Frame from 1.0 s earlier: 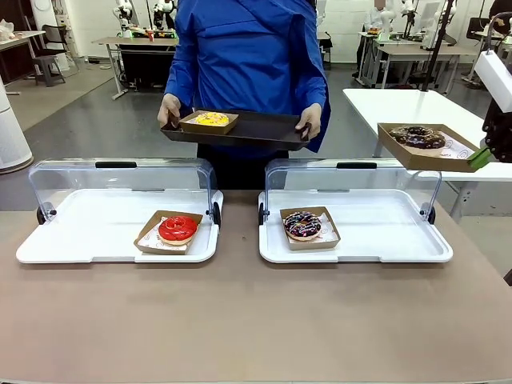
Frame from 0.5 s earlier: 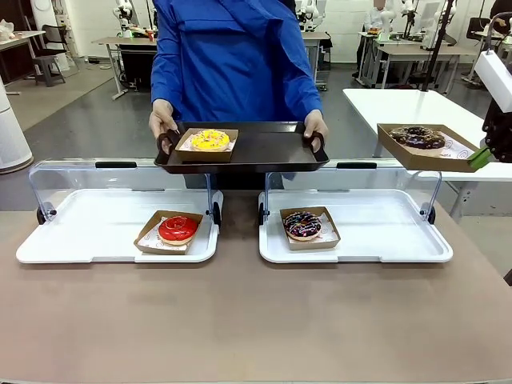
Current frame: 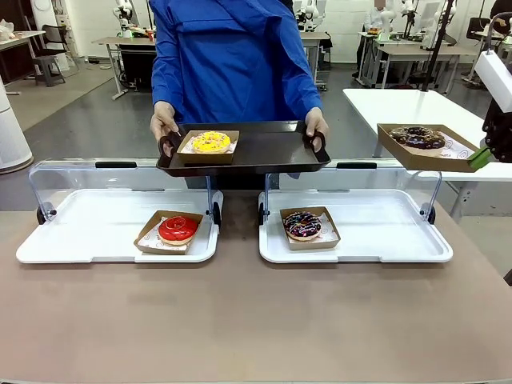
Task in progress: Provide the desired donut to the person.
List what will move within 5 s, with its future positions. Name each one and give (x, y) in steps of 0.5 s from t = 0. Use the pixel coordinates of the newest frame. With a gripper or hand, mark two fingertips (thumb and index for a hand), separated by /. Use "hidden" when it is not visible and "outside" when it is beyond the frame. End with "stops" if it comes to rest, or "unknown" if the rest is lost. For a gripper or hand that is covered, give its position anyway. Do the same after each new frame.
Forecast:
black serving tray: (243, 149) (243, 149) (243, 149) (242, 149) (242, 149) (242, 149) (242, 149) (242, 149) (240, 135) (288, 132) (349, 132)
yellow frosted donut in paper box: (208, 146) (209, 146) (209, 146) (210, 146) (210, 146) (210, 146) (210, 145) (210, 145) (210, 131) (268, 131) (340, 133)
chocolate donut in paper box: (429, 146) (379, 139) (329, 131) (279, 123) (278, 132) (277, 140) (276, 141) (276, 141) (271, 128) (305, 124) (350, 121)
human hand on the left: (177, 131)/(167, 148) (178, 130)/(168, 147) (178, 130)/(169, 147) (179, 129)/(170, 146) (179, 129)/(170, 146) (179, 129)/(170, 146) (179, 128)/(170, 146) (179, 128)/(170, 146) (182, 117)/(173, 132) (246, 121)/(242, 135) (326, 129)/(328, 141)
human hand on the right: (309, 134)/(317, 146) (311, 135)/(318, 146) (314, 135)/(318, 147) (316, 136)/(319, 147) (316, 136)/(319, 147) (316, 137)/(319, 147) (316, 136)/(319, 147) (315, 136)/(319, 146) (310, 123)/(313, 134) (328, 117)/(333, 126) (352, 113)/(358, 119)
robot's right gripper: (473, 163)/(473, 165) (471, 162)/(472, 163) (371, 111)/(372, 112) (301, 130)/(301, 130) (291, 141)/(291, 142) (294, 144)/(294, 146) (292, 132)/(294, 149) (289, 130)/(293, 155) stops

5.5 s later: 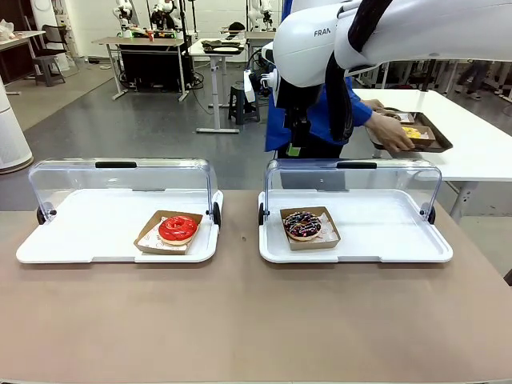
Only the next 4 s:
black serving tray: (409, 131) (417, 135) (426, 139) (431, 142) stops
yellow frosted donut in paper box: (413, 135) hidden hidden hidden hidden (441, 147) stops
chocolate donut in paper box: (394, 119) hidden hidden hidden hidden hidden (416, 131) stops
human hand on the left: (406, 137)/(414, 148) (419, 137)/(424, 148) (431, 137)/(435, 149) (438, 137)/(441, 149) (437, 136)/(439, 150) (433, 136)/(435, 152) (419, 144)/(424, 156) outside outside
human hand on the right: (376, 109)/(384, 112) outside outside outside outside outside (384, 118)/(390, 122) outside outside
robot's right gripper: (288, 129)/(292, 154) (313, 108)/(315, 131) (390, 112)/(395, 138) (428, 142)/(429, 167) (440, 143)/(435, 166) (442, 137)/(433, 159) (445, 133)/(434, 155) stops

